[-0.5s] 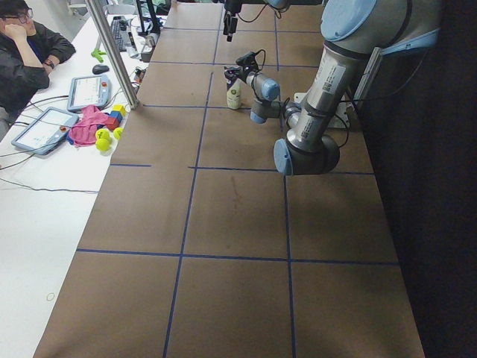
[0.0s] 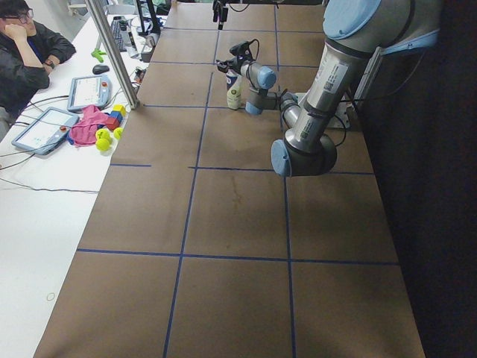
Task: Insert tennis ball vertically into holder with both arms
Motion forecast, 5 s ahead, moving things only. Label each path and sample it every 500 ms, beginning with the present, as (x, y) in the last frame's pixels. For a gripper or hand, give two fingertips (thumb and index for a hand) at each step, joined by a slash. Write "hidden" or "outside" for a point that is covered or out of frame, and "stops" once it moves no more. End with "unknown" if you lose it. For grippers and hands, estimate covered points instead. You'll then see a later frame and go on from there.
human hand on the left: (4, 32)/(6, 26) (4, 32)/(6, 26) (4, 32)/(6, 26) (5, 31)/(6, 25) (6, 30)/(8, 24) (7, 30)/(10, 24) (6, 30)/(7, 25) (5, 32)/(7, 26) (11, 30)/(14, 23) stops
robot's left gripper: (217, 62)/(231, 54) (210, 59)/(224, 52) (197, 74)/(212, 68) (186, 93)/(200, 87) (174, 112)/(188, 104) (169, 164)/(180, 149) (191, 224)/(199, 203) (209, 255)/(214, 229) (215, 257)/(220, 230) stops
robot's right gripper: (219, 30)/(215, 23) (216, 17)/(210, 9) (219, 9)/(212, 2) (227, 2)/outside (241, 2)/outside (246, 3)/outside stops

